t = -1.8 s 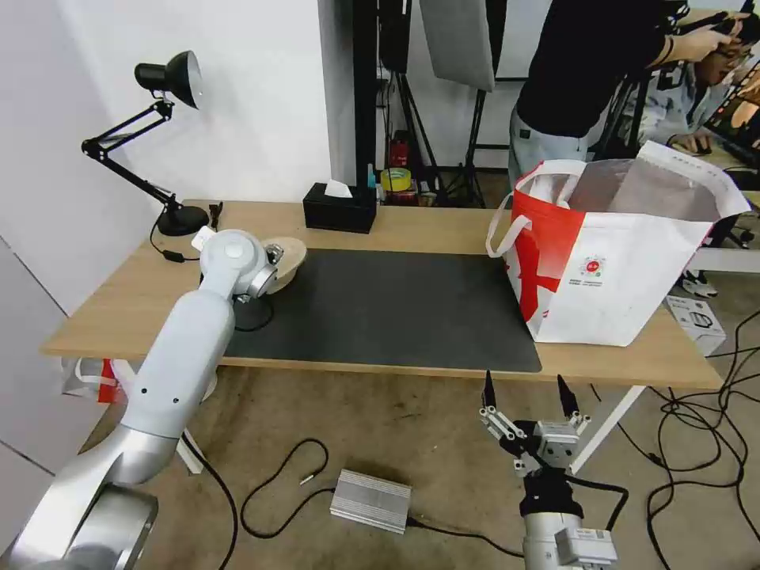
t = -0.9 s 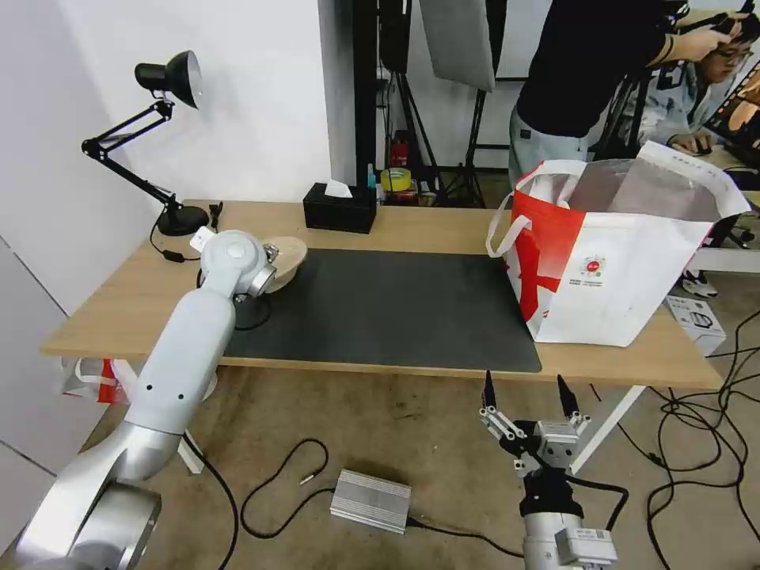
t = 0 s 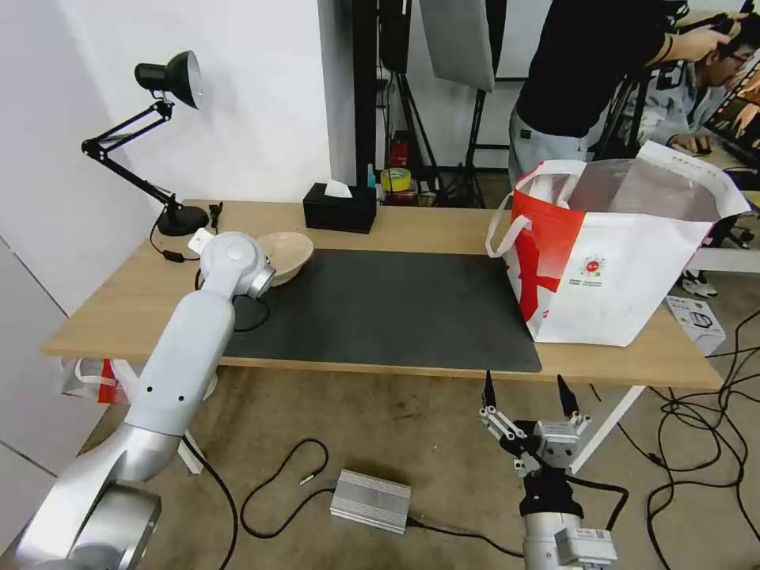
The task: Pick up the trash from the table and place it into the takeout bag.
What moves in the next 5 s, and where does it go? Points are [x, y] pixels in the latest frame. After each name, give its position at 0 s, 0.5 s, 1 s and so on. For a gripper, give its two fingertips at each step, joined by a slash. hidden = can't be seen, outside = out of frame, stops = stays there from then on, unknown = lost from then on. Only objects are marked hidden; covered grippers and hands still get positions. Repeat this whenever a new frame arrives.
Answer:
beige disposable bowl: [280, 259] [281, 259] [285, 249] [300, 219] [342, 190] [400, 161] [438, 129] [481, 102] [525, 115] [552, 140] [566, 160]
robot's left gripper: [255, 276]/[257, 274] [256, 273]/[256, 273] [255, 257]/[255, 257] [273, 227]/[273, 227] [314, 200]/[314, 200] [372, 168]/[372, 168] [406, 139]/[406, 139] [445, 112]/[445, 112] [496, 125]/[496, 125] [524, 148]/[524, 148] [532, 164]/[533, 164]

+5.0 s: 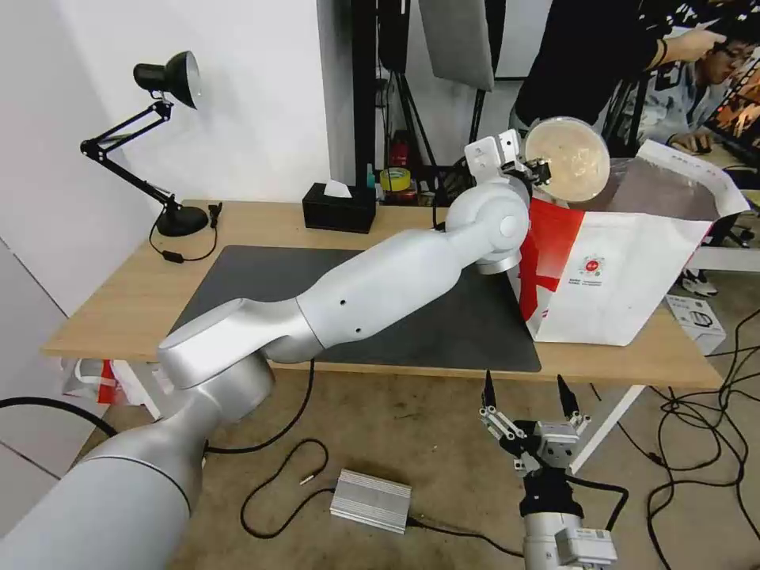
beige disposable bowl: [566, 160] [562, 177] [557, 181] [553, 184] stops
robot's left gripper: [532, 164]/[533, 164] [530, 181]/[530, 180] [524, 181]/[531, 179] [521, 176]/[562, 164] [513, 175]/[576, 161] [519, 168]/[583, 162] [509, 153]/[572, 152] [472, 146]/[529, 154] [431, 107]/[493, 116] [354, 82]/[421, 98] [291, 125]/[358, 138]

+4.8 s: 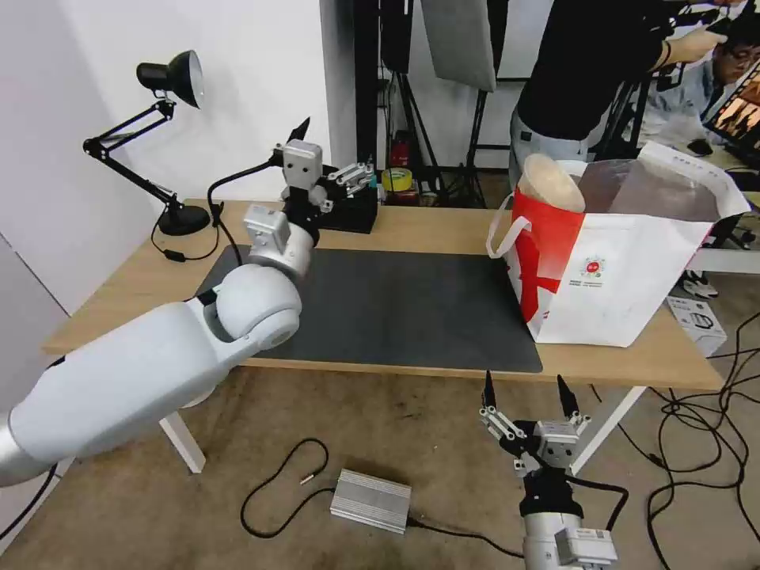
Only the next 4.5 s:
robot's left gripper: [306, 123]/[371, 138] [246, 157]/[316, 168] [216, 200]/[291, 211] [192, 247]/[271, 254] [175, 286]/[258, 288] [188, 326]/[269, 326] [231, 366]/[306, 369] [237, 375]/[310, 377] [231, 372]/[304, 372] [231, 372]/[304, 372]

